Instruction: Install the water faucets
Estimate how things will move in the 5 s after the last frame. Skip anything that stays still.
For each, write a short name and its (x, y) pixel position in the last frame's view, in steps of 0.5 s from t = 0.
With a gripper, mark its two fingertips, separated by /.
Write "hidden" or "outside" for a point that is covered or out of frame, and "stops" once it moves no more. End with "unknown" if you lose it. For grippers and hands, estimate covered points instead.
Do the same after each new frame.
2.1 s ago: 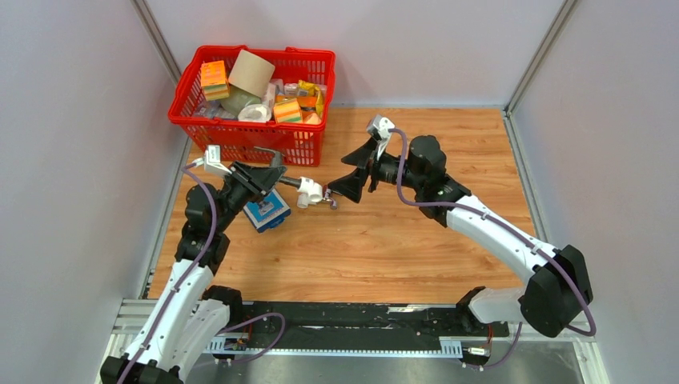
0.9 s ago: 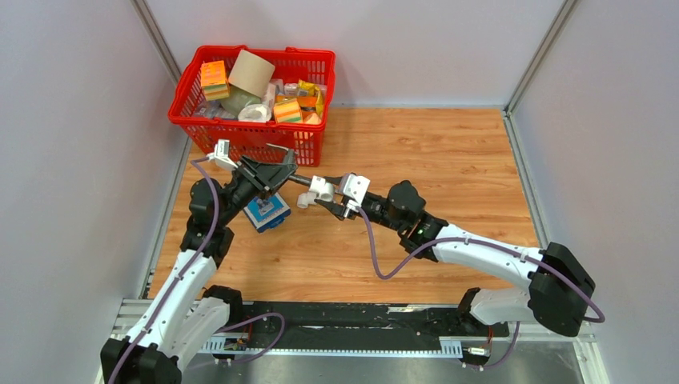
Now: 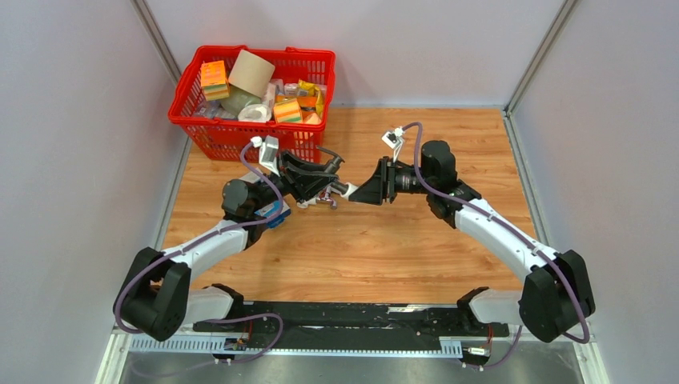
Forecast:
dark metal faucet with white elbow fitting: (332, 178) (329, 175) (326, 171) (325, 170) (325, 170) (324, 172) (313, 169) stops
robot's left gripper: (337, 170)/(338, 176) (323, 156)/(324, 159) (321, 160)/(323, 159) (321, 161)/(322, 159) (320, 158)/(321, 157) (323, 163)/(324, 165) (309, 156)/(309, 159) (309, 156)/(309, 156) (310, 156)/(310, 155) (307, 156)/(309, 158) (306, 157)/(310, 165)
robot's right gripper: (350, 196)/(354, 192) (368, 180)/(388, 152) (340, 210)/(359, 174) (338, 201)/(356, 170) (336, 193)/(345, 177) (340, 201)/(341, 193) (349, 189)/(359, 164) (340, 199)/(350, 161) (326, 192)/(331, 177) (328, 186)/(329, 182) (330, 182)/(331, 177)

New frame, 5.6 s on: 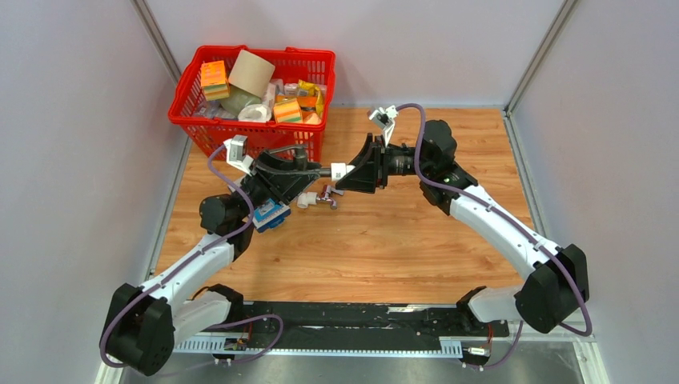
dark metal faucet with white elbow fitting: (314, 168) (311, 171) (303, 169) (308, 162) (321, 165) (327, 165) (325, 175) (322, 188) (318, 189) (319, 177) (321, 171)
robot's left gripper: (320, 165)/(319, 173) (318, 171)/(319, 175) (304, 169)/(307, 172) (311, 163)/(312, 163) (326, 167)/(326, 165) (329, 163)/(328, 160) (325, 161)/(326, 159) (321, 185)/(323, 191) (313, 178)/(316, 182) (317, 170)/(319, 169) (324, 172)/(324, 170)
robot's right gripper: (337, 183)/(337, 176) (338, 185)/(338, 179) (344, 175)/(353, 156) (359, 193)/(371, 155) (348, 201)/(356, 159) (344, 192)/(350, 159) (341, 177)/(344, 158) (339, 193)/(338, 185) (350, 180)/(357, 156) (346, 203)/(351, 165) (337, 197)/(340, 169)

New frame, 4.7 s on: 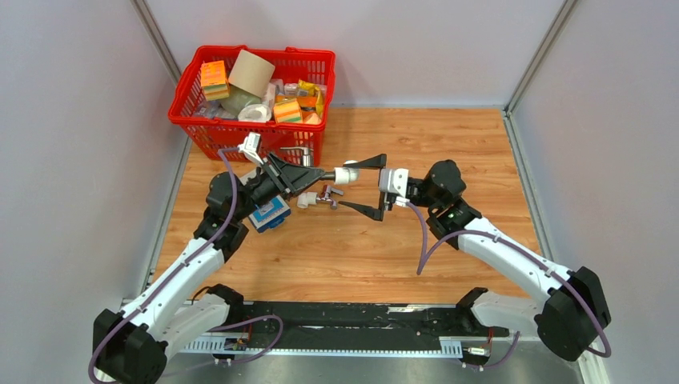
dark metal faucet with white elbow fitting: (319, 171) (322, 172) (318, 183) (305, 184) (308, 167) (329, 173) (331, 174) (327, 177) (318, 181) (309, 182) (313, 179)
robot's left gripper: (322, 172)/(323, 170) (326, 172)/(326, 170) (316, 175)/(318, 180) (305, 178)/(308, 183) (309, 164)/(313, 164) (330, 170)/(332, 168) (332, 171)/(334, 169) (324, 182)/(326, 186) (324, 199)/(326, 206) (309, 177)/(312, 180) (315, 176)/(317, 175)
robot's right gripper: (339, 200)/(343, 166) (336, 189)/(338, 176) (331, 196)/(330, 187) (339, 195)/(339, 184) (349, 201)/(358, 163) (342, 207)/(350, 168) (341, 197)/(346, 176) (336, 199)/(335, 184) (339, 208)/(337, 199) (352, 201)/(358, 168) (334, 216)/(339, 179)

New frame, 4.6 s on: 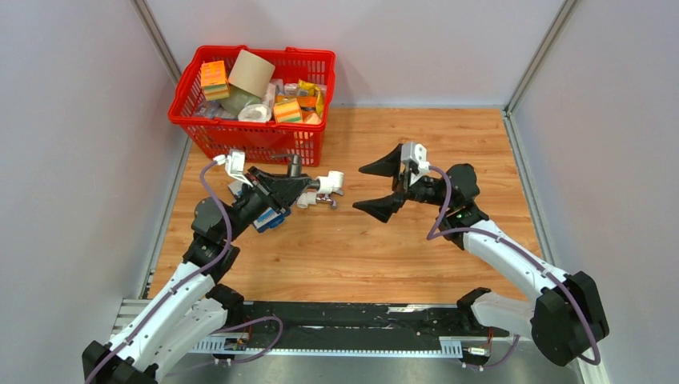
dark metal faucet with white elbow fitting: (307, 179) (315, 178) (317, 181) (314, 188) (307, 181) (298, 159) (315, 163) (321, 168) (323, 173) (317, 175) (311, 177)
robot's left gripper: (307, 175)/(310, 177) (317, 177)/(318, 175) (320, 176)/(321, 175) (314, 183)/(316, 188) (302, 180)/(306, 185) (300, 161)/(302, 160) (318, 166)/(320, 163) (325, 171)/(327, 168) (326, 176)/(327, 172) (323, 177)/(325, 173) (311, 181)/(314, 183)
robot's right gripper: (353, 203)/(358, 169) (332, 214)/(337, 178) (330, 204)/(333, 187) (333, 197)/(333, 186) (339, 199)/(338, 185) (346, 204)/(352, 169) (339, 211)/(347, 174) (337, 206)/(349, 173) (338, 201)/(348, 175) (342, 193)/(348, 178) (332, 202)/(335, 184)

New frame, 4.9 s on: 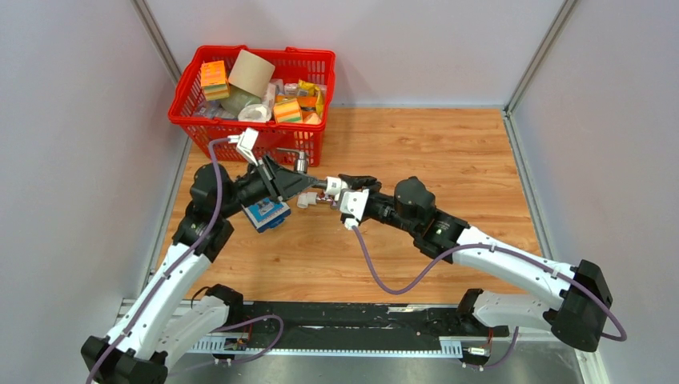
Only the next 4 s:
dark metal faucet with white elbow fitting: (312, 177) (308, 179) (310, 183) (326, 186) (357, 184) (389, 183) stops
robot's left gripper: (313, 178)/(316, 178) (302, 177)/(305, 179) (315, 183)/(319, 186) (316, 185)/(320, 188) (254, 155)/(273, 159) (173, 186)/(198, 176) (163, 188)/(191, 175) (150, 201)/(176, 188) (163, 211)/(188, 198)
robot's right gripper: (333, 197)/(338, 179) (332, 224)/(336, 195) (322, 205)/(330, 177) (320, 203)/(324, 189) (375, 181)/(384, 174) (391, 197)/(401, 193) (401, 173)/(429, 166) (465, 158)/(502, 163) (473, 182)/(511, 185)

